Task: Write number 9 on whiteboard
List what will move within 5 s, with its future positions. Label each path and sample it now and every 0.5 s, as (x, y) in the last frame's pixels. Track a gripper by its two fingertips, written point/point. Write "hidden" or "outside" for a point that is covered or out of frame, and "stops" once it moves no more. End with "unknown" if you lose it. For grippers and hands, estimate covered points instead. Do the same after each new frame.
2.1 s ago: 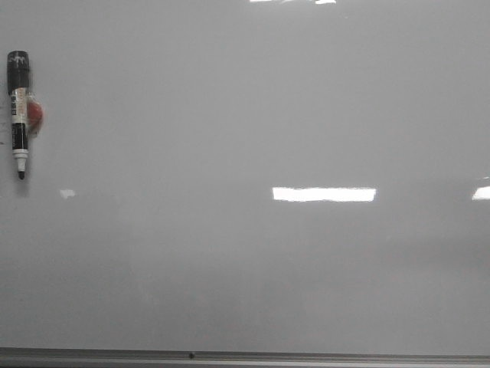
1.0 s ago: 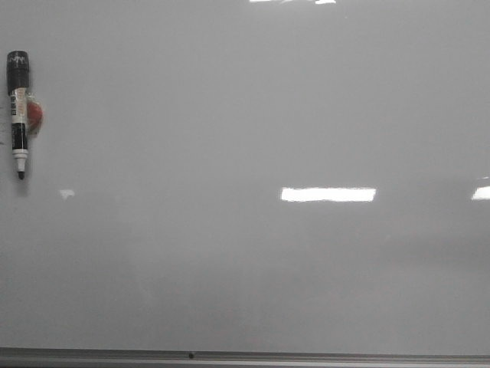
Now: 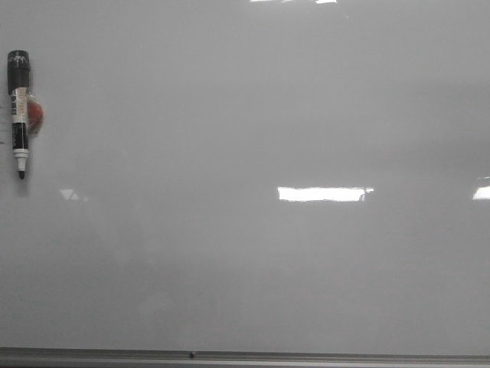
black whiteboard marker with red magnet: (20, 113) (20, 113) (20, 113) (27, 112) (42, 108) (72, 102) (148, 92) (162, 88) (178, 78) (201, 62) (270, 19)
robot's left gripper: outside outside outside/(24, 145) (22, 154)/(62, 151) (35, 149)/(46, 148) (79, 156)/(88, 156) (152, 179)/(152, 181) (170, 167)/(169, 168) (190, 147)/(192, 148) (198, 118)/(212, 121) (49, 73)/(58, 76)
robot's right gripper: outside outside outside outside outside outside outside outside/(210, 35) (159, 17)/(182, 46) (166, 18)/(183, 39) outside/(305, 1)

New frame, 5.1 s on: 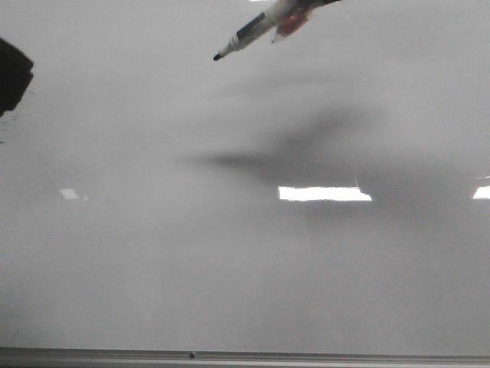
black whiteboard marker with red magnet: (282, 12) (284, 39) (272, 90) (285, 71) (290, 129) (240, 115) (162, 50) (152, 39) (117, 65) (72, 99) (28, 131)
robot's left gripper: (22, 88)/(28, 91) outside outside outside outside outside/(3, 114) (160, 123)/(160, 130) (174, 112)/(175, 112) (109, 191)/(116, 194) (30, 168)/(40, 167) (33, 176)/(53, 173)
robot's right gripper: outside (305, 23)/(318, 30) (244, 55)/(258, 61) (301, 24)/(314, 30) (287, 126)/(301, 130) (234, 58)/(248, 67) outside outside outside outside outside

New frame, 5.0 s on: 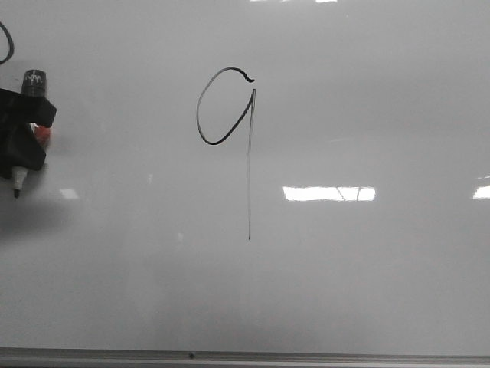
robot's left gripper: (33, 176)/(53, 173) (21, 169)/(62, 164) outside outside outside stops

